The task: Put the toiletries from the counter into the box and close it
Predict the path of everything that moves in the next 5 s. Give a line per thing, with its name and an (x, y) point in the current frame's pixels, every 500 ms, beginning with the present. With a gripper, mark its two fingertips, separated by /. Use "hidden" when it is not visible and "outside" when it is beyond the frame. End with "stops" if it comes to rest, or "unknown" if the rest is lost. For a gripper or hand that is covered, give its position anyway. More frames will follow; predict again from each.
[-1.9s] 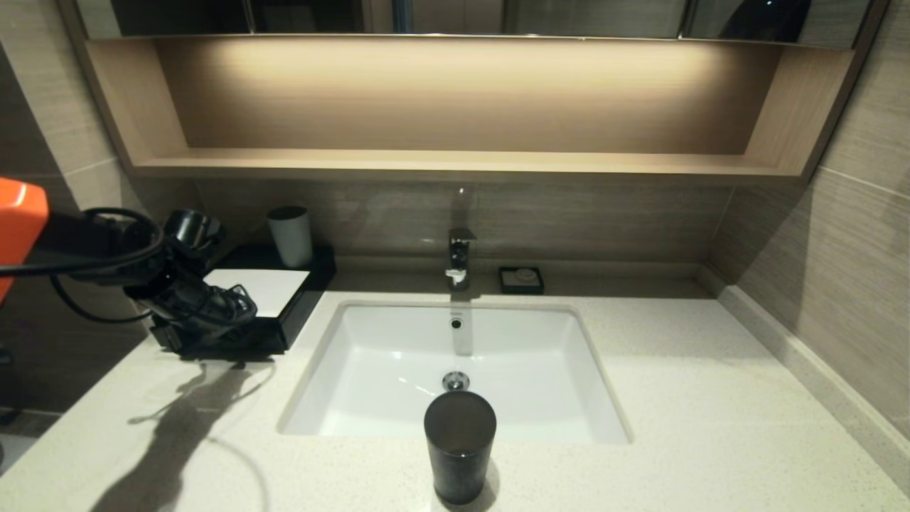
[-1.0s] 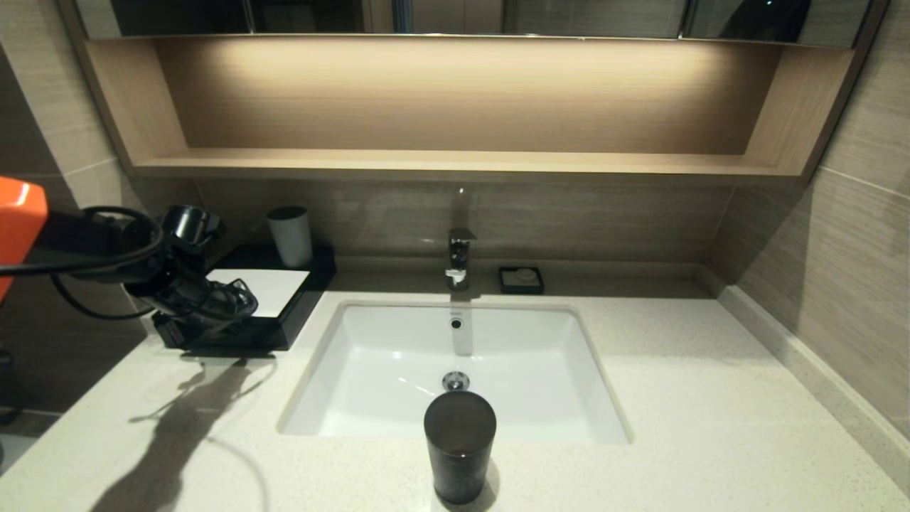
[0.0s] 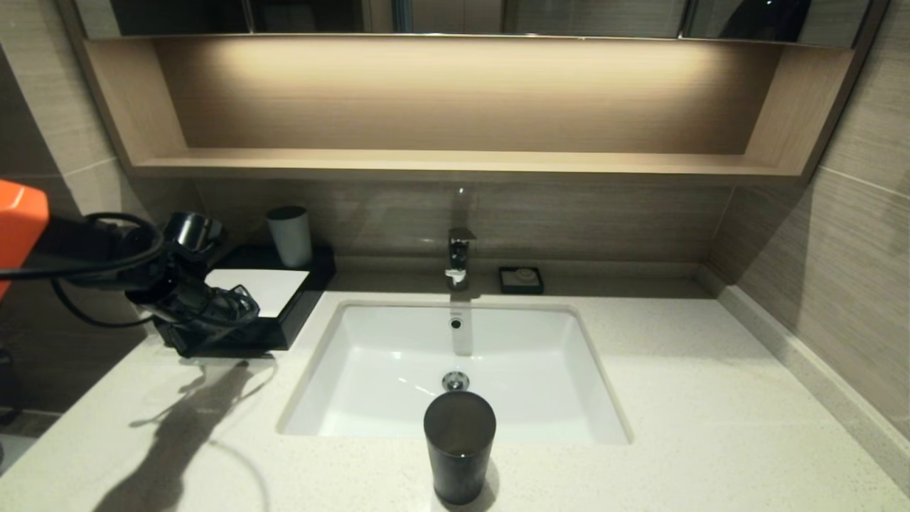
robot's left gripper: (240, 339)/(241, 338) (238, 343)/(239, 342) (260, 334)/(262, 333) (323, 321)/(324, 321) (348, 327)/(350, 327) (346, 311)/(348, 310) (378, 361)/(380, 360) (397, 398)/(399, 397) (402, 403)/(405, 403) (388, 418)/(442, 407) (372, 432)/(453, 418)

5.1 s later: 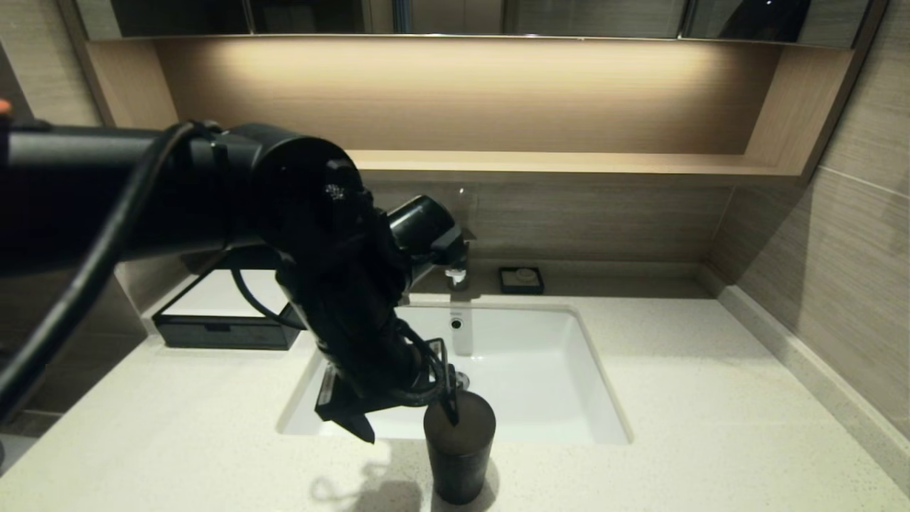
black cup: (459, 447) (459, 447) (459, 447) (455, 444) (449, 441) (442, 437) (408, 396) (326, 347) (257, 318) (197, 325) (151, 344)
robot's left gripper: (370, 433)/(453, 420) (361, 441)/(452, 429) (361, 448)/(455, 438) (381, 451)/(437, 445) (408, 449)/(411, 448) (406, 438)/(409, 437) (373, 394)/(376, 393) (291, 346)/(294, 345) (216, 320)/(219, 319) (161, 329)/(164, 328) (110, 351)/(112, 349)

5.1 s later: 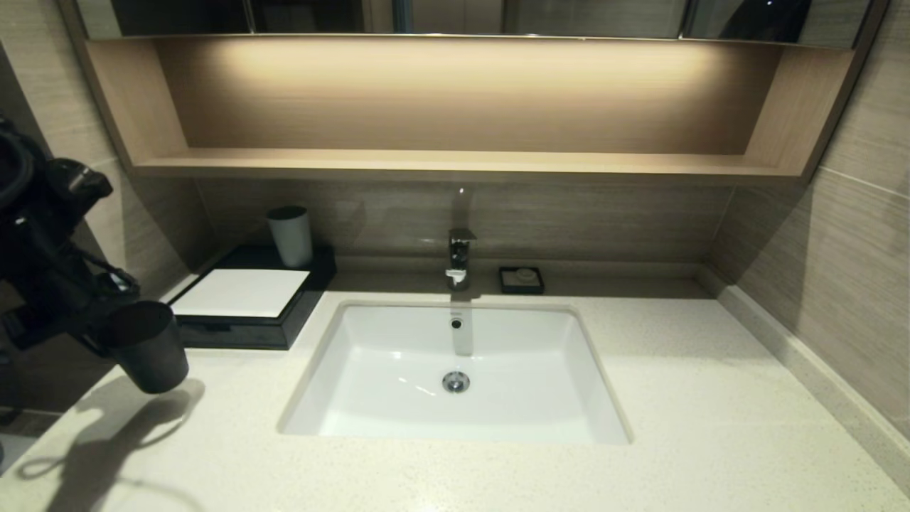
black cup: (145, 347) (139, 366) (137, 370) (138, 373) stops
robot's left gripper: (108, 354)/(111, 353) (100, 374)/(103, 372) (97, 379)/(100, 378) (98, 383)/(101, 381) (99, 386)/(108, 381) (71, 398)/(130, 362) (41, 368)/(123, 318) (15, 348)/(118, 298) (23, 350)/(123, 310) (25, 375)/(125, 337) (24, 407)/(126, 370)

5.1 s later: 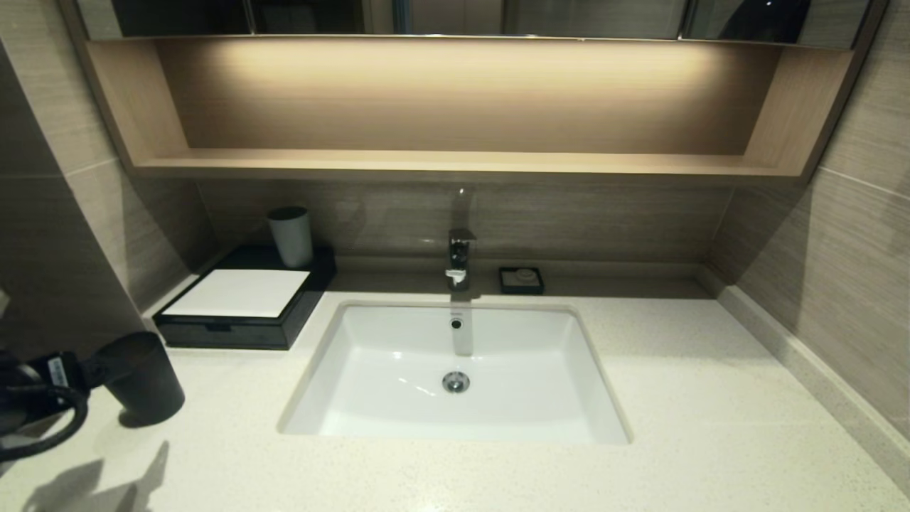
robot's left gripper: (26, 409)/(128, 373) (44, 427)/(141, 393) (61, 426)/(153, 396) (70, 427)/(160, 397) (79, 431)/(166, 402) (90, 420)/(173, 394) (96, 425)/(179, 400) (104, 418)/(184, 394) (108, 416)/(187, 394) (111, 419)/(189, 397) (120, 416)/(183, 398)

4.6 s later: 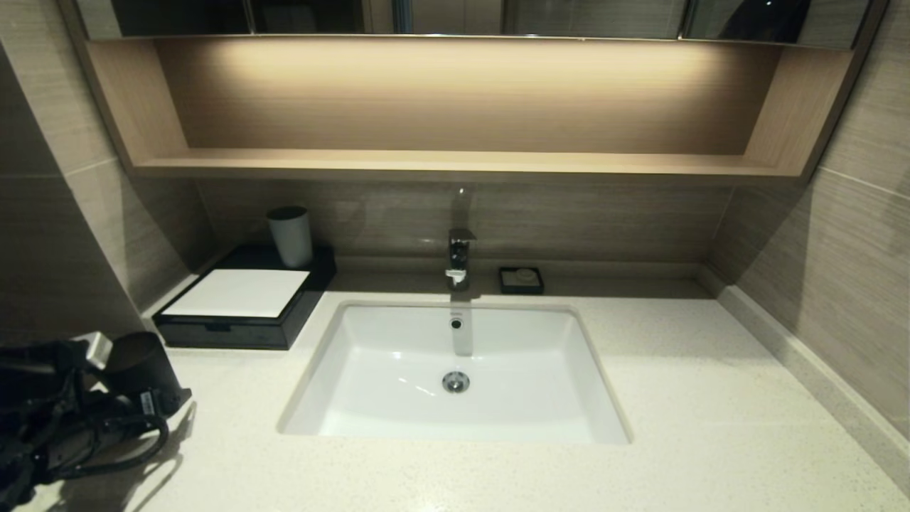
black cup: (138, 378) (137, 376) (136, 374) (135, 370) (127, 351) (117, 321) (130, 298) (145, 275) (159, 253) (177, 252) (185, 253)
robot's left gripper: (111, 419)/(190, 397) (126, 414)/(178, 398) (130, 408)/(175, 395) (128, 405)/(173, 392) (120, 386)/(166, 373) (109, 359)/(156, 346) (106, 326)/(153, 314) (118, 304)/(163, 294) (152, 286)/(194, 277) (168, 281)/(207, 273) (176, 280)/(213, 272)

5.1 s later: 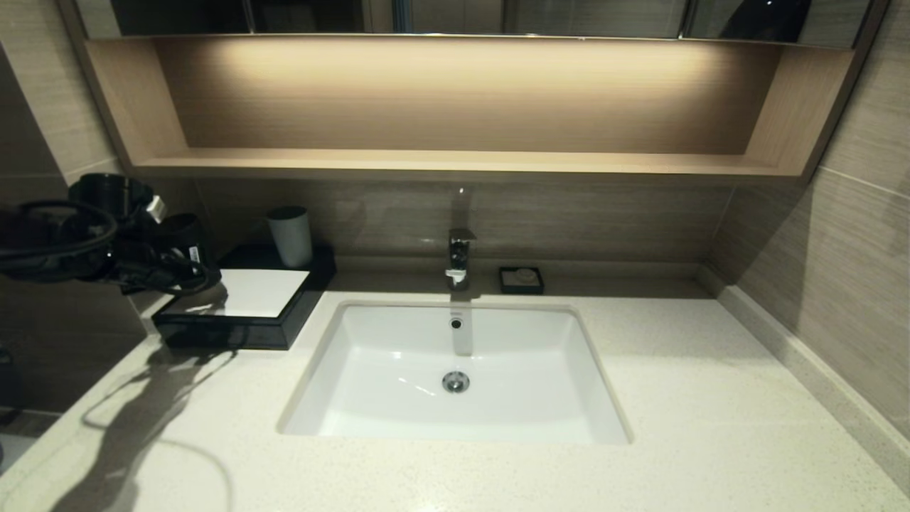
black cup: (186, 253) (192, 252) (197, 252) (204, 253) stops
robot's left gripper: (177, 281)/(214, 273) (184, 279)/(220, 272) (188, 276)/(223, 268) (197, 279)/(231, 272) (199, 277)/(233, 271) (200, 274)/(234, 268) (202, 274)/(235, 267) (203, 273)/(236, 267) (198, 279)/(244, 270) (192, 279)/(246, 268) (179, 270)/(230, 259)

